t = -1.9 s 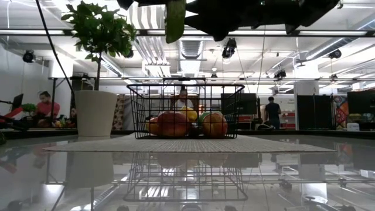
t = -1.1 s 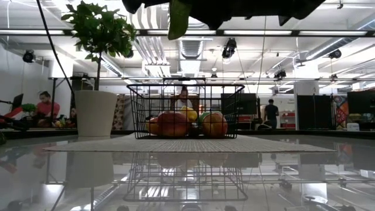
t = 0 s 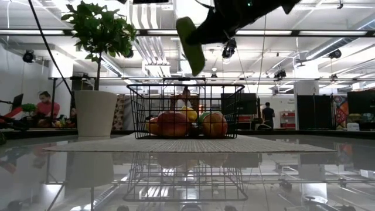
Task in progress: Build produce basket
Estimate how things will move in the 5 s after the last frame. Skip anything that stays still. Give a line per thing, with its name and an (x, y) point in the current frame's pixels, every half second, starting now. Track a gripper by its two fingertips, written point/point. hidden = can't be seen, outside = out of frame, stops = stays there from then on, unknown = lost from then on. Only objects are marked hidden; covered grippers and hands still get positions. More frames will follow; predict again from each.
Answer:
green cucumber: (191, 46) (185, 57) (183, 96) (188, 112) (182, 125) stops
robot's left gripper: outside outside (142, 2)/outside (142, 2)/outside (142, 2)/outside (142, 2)/outside (142, 2)/outside (144, 8)/(148, 2) (155, 10)/(159, 5) outside outside/(153, 0)
robot's right gripper: (186, 41)/(187, 43) (181, 55)/(184, 55) (179, 92)/(180, 92) (179, 93)/(179, 93) (175, 85)/(175, 86) (181, 68)/(181, 68) (199, 45)/(199, 45) (218, 35)/(218, 35) (296, 72)/(296, 72) outside outside

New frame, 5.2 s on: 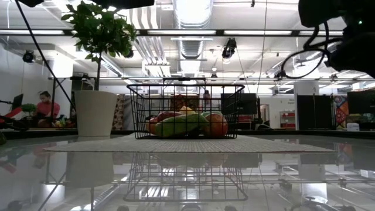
red bell pepper: hidden hidden hidden hidden (249, 49) (231, 57) (208, 67) (204, 88) (199, 101) (197, 105) (197, 107)
robot's right gripper: outside outside outside (361, 112)/outside (264, 55)/(274, 60) (215, 23)/(220, 34) (215, 63)/(212, 65) (213, 82)/(207, 84) (208, 100)/(202, 101) (203, 100)/(197, 101) (202, 100)/(196, 101)

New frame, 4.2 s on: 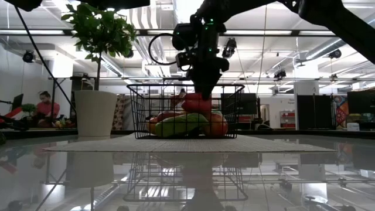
robot's left gripper: (141, 1)/(148, 2) (141, 1)/(148, 2) (141, 1)/(148, 2) (141, 1)/(148, 3) (141, 1)/(148, 3) outside (172, 10)/(175, 7) (186, 9)/(186, 9) stops
robot's right gripper: (204, 100)/(198, 101) (201, 100)/(196, 101) (203, 97)/(197, 98) (193, 76)/(192, 77) (214, 28)/(214, 30) (272, 16)/(272, 16) (277, 34)/(277, 34) outside outside outside outside

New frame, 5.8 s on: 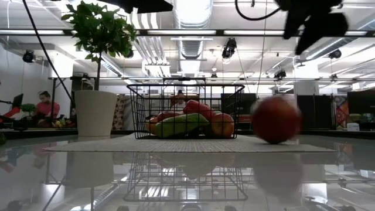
red pomegranate: (276, 120) (224, 122) (215, 122) (217, 122) (218, 122) (218, 122) (218, 122) (222, 122) (222, 121) (198, 120) (195, 121)
robot's left gripper: (171, 8)/(171, 8) (162, 32)/(162, 32) (170, 55)/(169, 54) (183, 86)/(188, 89) (192, 106)/(201, 113) (192, 109)/(201, 115) (193, 113)/(198, 117) (196, 116)/(197, 117) (198, 109)/(198, 109) (197, 84)/(197, 84) (190, 92)/(192, 93)
robot's right gripper: (289, 41)/(299, 54) (264, 76)/(266, 80) (232, 106)/(233, 106) (241, 113)/(241, 113) (242, 116)/(242, 116) (244, 121)/(244, 121) (244, 121)/(244, 121) (244, 121)/(244, 121) (247, 117)/(247, 117) (249, 106)/(249, 106) (248, 105)/(248, 105)

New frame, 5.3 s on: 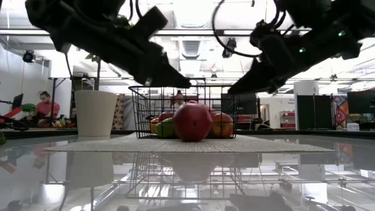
red pomegranate: (192, 122) (192, 122) (192, 122) (178, 121) (169, 122) stops
robot's left gripper: (187, 83)/(189, 84) (168, 72)/(169, 72) (167, 78)/(169, 78) (170, 76)/(172, 75) (155, 97)/(161, 97) (138, 103)/(140, 109) (139, 93)/(137, 103) (129, 32)/(121, 35) (117, 43)/(108, 49) (115, 36)/(106, 42) (114, 37)/(105, 42)
robot's right gripper: (228, 94)/(228, 94) (194, 99)/(194, 99) (195, 108)/(195, 108) (199, 115)/(199, 115) (203, 116)/(203, 116) (187, 100)/(190, 99) (159, 78)/(174, 79) (160, 87)/(180, 80) (145, 113)/(170, 100) (149, 111)/(174, 100) (151, 117)/(175, 107)

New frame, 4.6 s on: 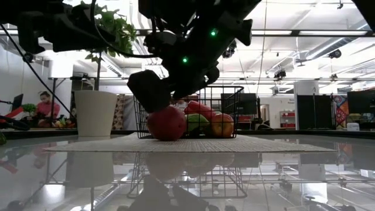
red pomegranate: (166, 123) (168, 123) (169, 122) (170, 122) (170, 122) (170, 122) (170, 122) (166, 122) (174, 106) (180, 81) (177, 42)
robot's left gripper: (114, 37)/(106, 42) (114, 37)/(105, 42) (114, 36)/(105, 41) (114, 36)/(105, 41) (114, 36)/(105, 41) (115, 42)/(106, 47) (116, 60)/(107, 65) (117, 59)/(108, 63) (117, 58)/(108, 63) (123, 31)/(116, 32) outside
robot's right gripper: (150, 111)/(174, 100) (152, 118)/(176, 107) (155, 124)/(177, 114) (155, 122)/(175, 114) (156, 108)/(177, 103) (168, 111)/(183, 99) (168, 121)/(181, 109) (166, 128)/(178, 118) (167, 123)/(176, 115) (184, 80)/(191, 78) (184, 38)/(188, 45)

